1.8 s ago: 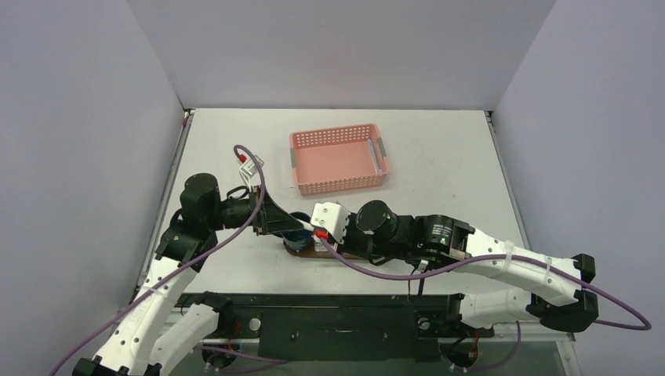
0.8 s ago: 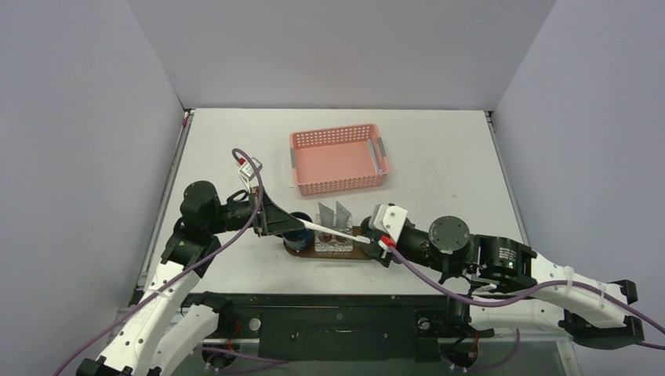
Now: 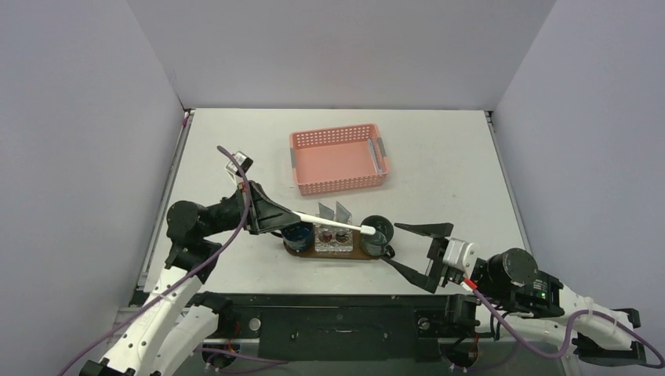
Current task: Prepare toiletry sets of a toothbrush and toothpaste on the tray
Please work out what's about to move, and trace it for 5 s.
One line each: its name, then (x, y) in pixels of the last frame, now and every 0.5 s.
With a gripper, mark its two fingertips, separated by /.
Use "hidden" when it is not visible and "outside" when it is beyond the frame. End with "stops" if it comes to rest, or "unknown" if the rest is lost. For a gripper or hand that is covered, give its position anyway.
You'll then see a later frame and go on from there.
white toothbrush: (334, 223) (330, 230) (329, 232) (328, 234) (329, 233) (329, 231) (341, 229) (363, 227) (362, 232) (358, 237) (351, 238)
robot's left gripper: (300, 218)/(300, 218) (296, 224)/(296, 224) (296, 227)/(296, 227) (296, 228)/(296, 228) (295, 229)/(295, 229) (298, 230)/(292, 230) (294, 224)/(299, 227) (269, 224)/(289, 229) (263, 230)/(285, 234) (260, 227)/(283, 232) (259, 226)/(282, 231)
robot's right gripper: (374, 261)/(382, 234) (356, 264)/(361, 238) (352, 258)/(355, 240) (351, 260)/(353, 243) (350, 257)/(351, 249) (349, 255)/(350, 251) (363, 239)/(364, 235) (371, 240)/(372, 237) (366, 247)/(368, 244) (357, 240)/(359, 238) (350, 244)/(352, 242)

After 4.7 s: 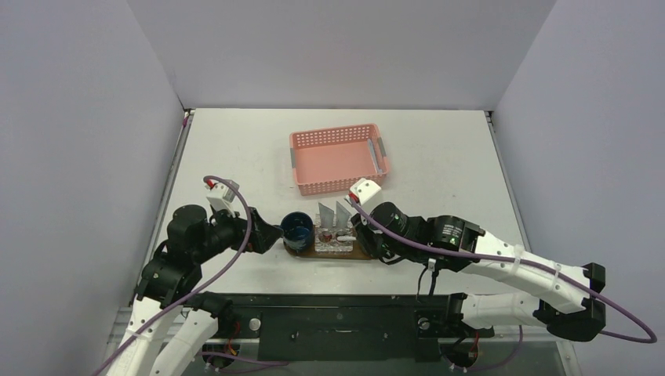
robot's left gripper: (259, 225)/(282, 230) (259, 226)/(283, 231) (259, 226)/(283, 231) (259, 226)/(283, 231) (260, 226)/(283, 232) (260, 226)/(283, 231) (262, 226)/(286, 229) (261, 210)/(287, 211) (261, 212)/(287, 213) (261, 221)/(287, 221) (261, 221)/(287, 221)
robot's right gripper: (353, 242)/(355, 240) (347, 244)/(349, 242) (345, 241)/(347, 239) (344, 240)/(346, 239) (342, 242)/(348, 238) (343, 238)/(354, 231) (355, 208)/(367, 201) (356, 177)/(368, 173) (350, 160)/(361, 158) (359, 155)/(370, 153) (378, 150)/(389, 150)

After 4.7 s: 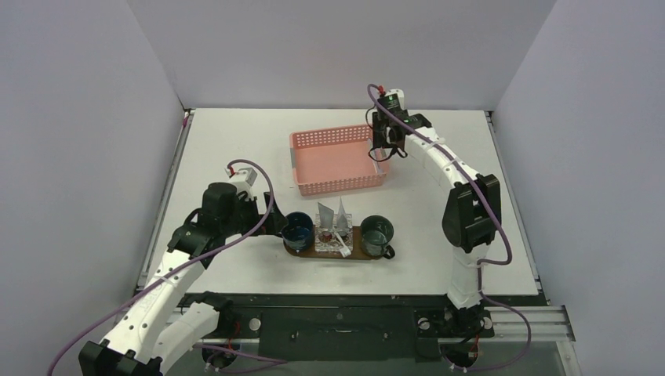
light blue toothbrush: (374, 157) (376, 155) (378, 154) (380, 153) (330, 165) (323, 170) stops
robot's right gripper: (375, 145)/(386, 145) (376, 155)/(386, 155) (379, 156)/(383, 156) (382, 153)/(383, 153) (380, 144)/(382, 144) (379, 157)/(380, 157) (375, 161)/(383, 160) (362, 145)/(371, 144) (328, 147)/(337, 146) (313, 159)/(326, 159) (307, 167)/(320, 167)

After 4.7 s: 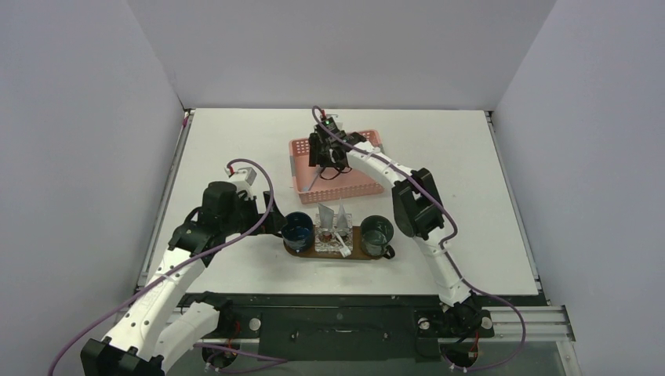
light blue toothbrush: (317, 173) (320, 172) (323, 171) (327, 169) (337, 165) (342, 152) (348, 133) (334, 137) (312, 139) (299, 134) (293, 135)
robot's left gripper: (260, 221)/(286, 220) (260, 221)/(286, 220) (260, 221)/(286, 220) (260, 221)/(286, 220) (261, 221)/(286, 221) (261, 222)/(287, 221) (269, 212)/(293, 212) (278, 190)/(299, 191) (280, 172)/(300, 179) (278, 164)/(298, 176) (275, 160)/(292, 169)
robot's right gripper: (309, 167)/(322, 167) (306, 169)/(320, 168) (311, 174)/(321, 173) (322, 172)/(322, 172) (333, 172)/(333, 172) (338, 147)/(338, 147) (344, 130)/(344, 130) (330, 136)/(331, 136) (308, 140)/(308, 140) (295, 133)/(295, 133) (289, 135)/(290, 135)

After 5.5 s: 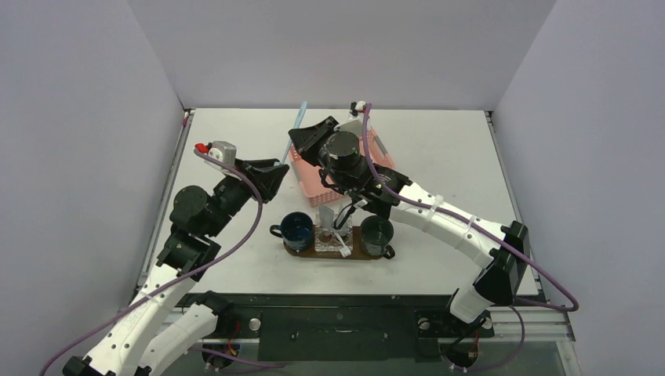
light blue toothbrush: (291, 137) (296, 143) (300, 149) (303, 166) (299, 200) (297, 234) (299, 244) (304, 241) (309, 238) (313, 235) (315, 233)
robot's left gripper: (280, 160)/(286, 164) (280, 161)/(283, 162) (284, 169)/(287, 170) (282, 179)/(284, 181) (280, 208)/(282, 209) (275, 241)/(277, 241) (280, 246)/(283, 247) (288, 242)/(290, 242) (295, 238)/(298, 238) (302, 233)/(305, 233) (306, 229)/(308, 230)
robot's right gripper: (286, 137)/(287, 137) (286, 137)/(287, 137) (295, 139)/(304, 144) (349, 141)/(362, 144) (375, 147)/(389, 149) (376, 154)/(390, 155) (375, 164)/(389, 165) (377, 171)/(391, 171) (381, 172)/(395, 173) (383, 176)/(396, 177) (384, 177)/(398, 178)

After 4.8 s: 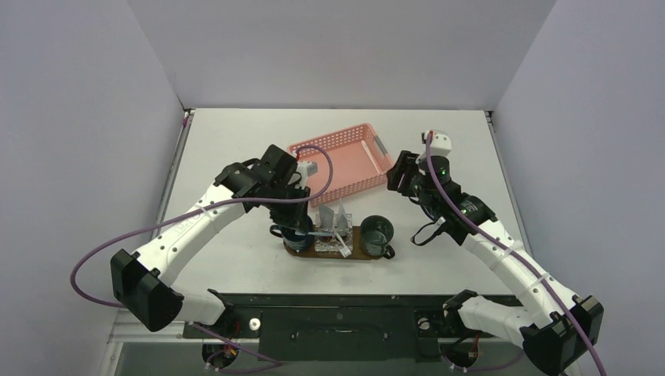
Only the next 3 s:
light blue toothbrush: (315, 234) (317, 232) (319, 232) (322, 241) stops
robot's left gripper: (305, 230)/(307, 231) (307, 228)/(309, 229) (310, 227)/(313, 228) (310, 227)/(315, 228) (310, 218)/(318, 220) (293, 189)/(316, 198) (261, 166)/(294, 177)
robot's right gripper: (384, 176)/(398, 177) (384, 178)/(398, 179) (383, 180)/(397, 181) (383, 180)/(397, 181) (384, 179)/(398, 179) (388, 167)/(405, 165) (401, 159)/(421, 158)

